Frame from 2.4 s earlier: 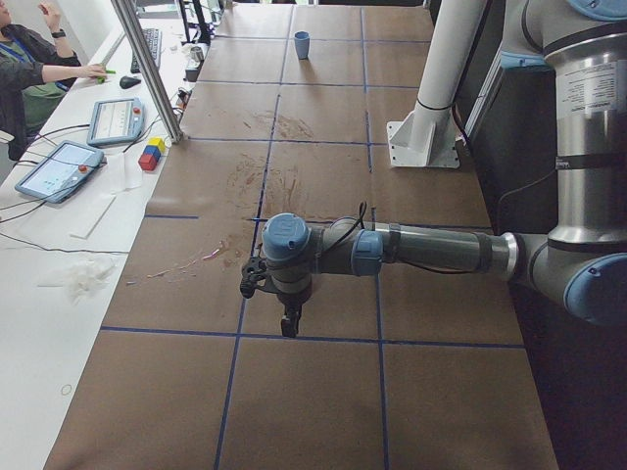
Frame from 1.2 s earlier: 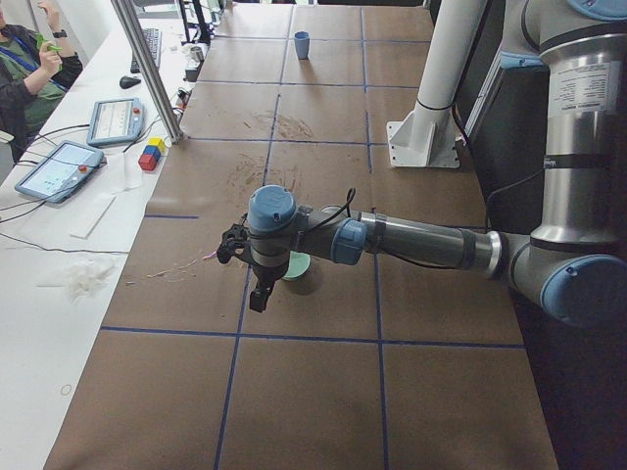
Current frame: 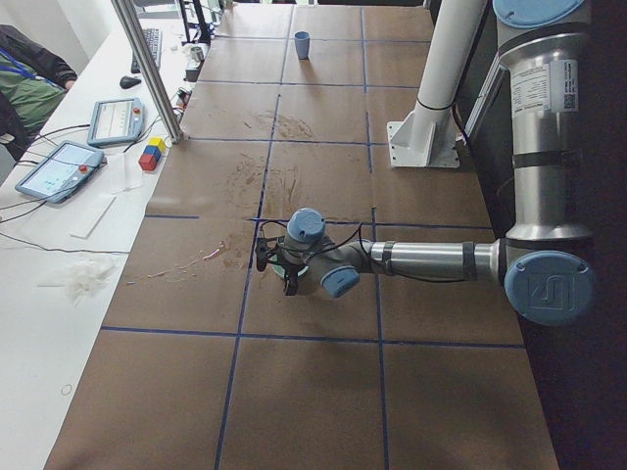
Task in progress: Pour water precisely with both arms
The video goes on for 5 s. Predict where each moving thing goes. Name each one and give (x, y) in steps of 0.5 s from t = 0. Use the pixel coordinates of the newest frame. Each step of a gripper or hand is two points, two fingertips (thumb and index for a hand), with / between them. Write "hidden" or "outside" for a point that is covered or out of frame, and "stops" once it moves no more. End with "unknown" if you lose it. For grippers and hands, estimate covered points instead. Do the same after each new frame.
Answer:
light green bowl: (292, 265) (291, 266) (290, 255) (288, 244) (286, 223) (284, 179) (284, 145) (290, 143) (296, 141) (301, 139) (301, 139)
hand on the left: outside outside outside outside (8, 128)/(4, 137) (13, 122)/(9, 132) (17, 117)/(14, 128) stops
robot's left gripper: (287, 290)/(287, 262) (294, 292)/(293, 266) (295, 286)/(294, 275) (297, 272)/(297, 271) (287, 238)/(287, 237) (277, 193)/(277, 192) (290, 150)/(290, 150) (292, 143)/(292, 143) (301, 146)/(301, 146) (304, 151)/(303, 146) (298, 150)/(296, 133)

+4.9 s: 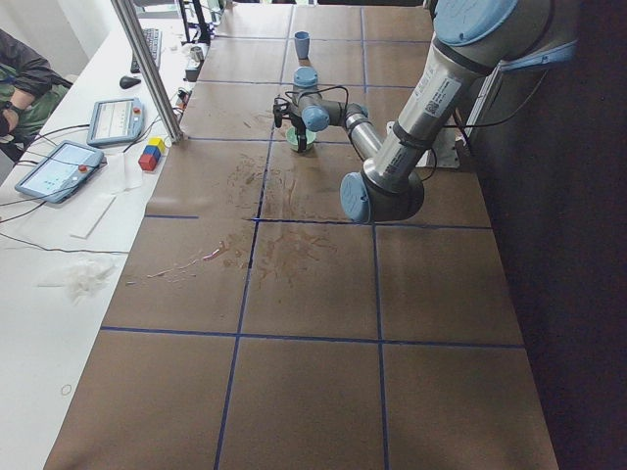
robot's right gripper: (321, 2)/outside outside outside (314, 12)/(313, 4) (316, 23)/(315, 14) (314, 30)/(313, 21) (314, 39)/(313, 29) (314, 46)/(313, 35) (310, 48)/(310, 38) (305, 49)/(305, 38) (304, 51)/(304, 39)

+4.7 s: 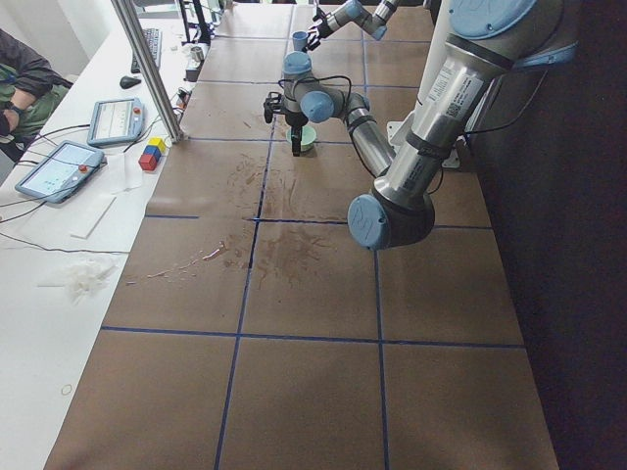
blue cup: (301, 45) (300, 45) (300, 44) (299, 44) (298, 43) (295, 43) (290, 44) (282, 51) (278, 61) (276, 70) hidden
robot's right gripper: (304, 50)/(305, 39) (303, 51)/(303, 40) (301, 54)/(301, 42) (300, 53)/(301, 42) (298, 52)/(299, 43) (297, 51)/(297, 42) (291, 54)/(289, 44) (282, 62)/(279, 50) (276, 70)/(271, 57) (280, 88)/(276, 72) (289, 99)/(284, 81)

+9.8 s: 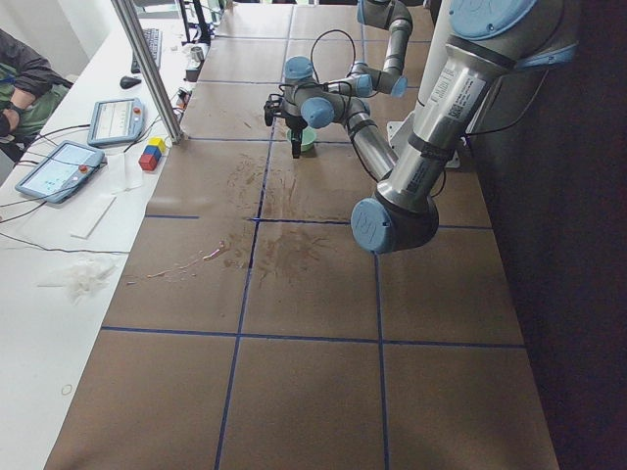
blue cup: hidden hidden (284, 78) (291, 60) (297, 47) (299, 48) stops
robot's right gripper: (289, 111)/(286, 93) (285, 107)/(282, 93) (283, 90)/(284, 79) (291, 65)/(292, 56) (299, 57)/(299, 49) (301, 58)/(301, 49) (301, 55)/(301, 46) (300, 55)/(301, 44) (300, 52)/(301, 42) (307, 51)/(306, 42) (316, 49)/(314, 41)

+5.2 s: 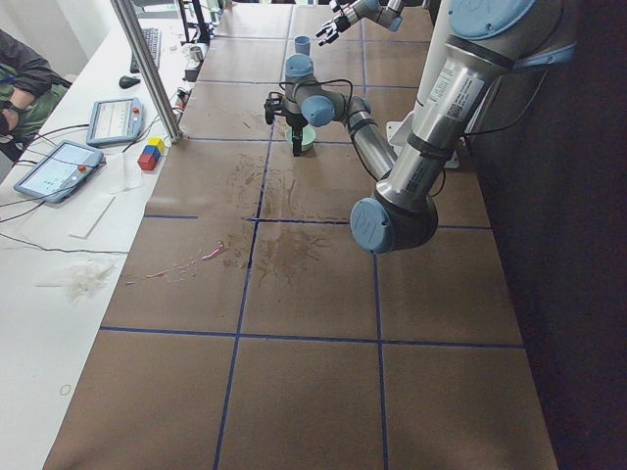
robot's right gripper: (321, 44)/(319, 36) (325, 33)/(322, 25) (317, 13)/(313, 5) (313, 3)/outside outside outside outside stops

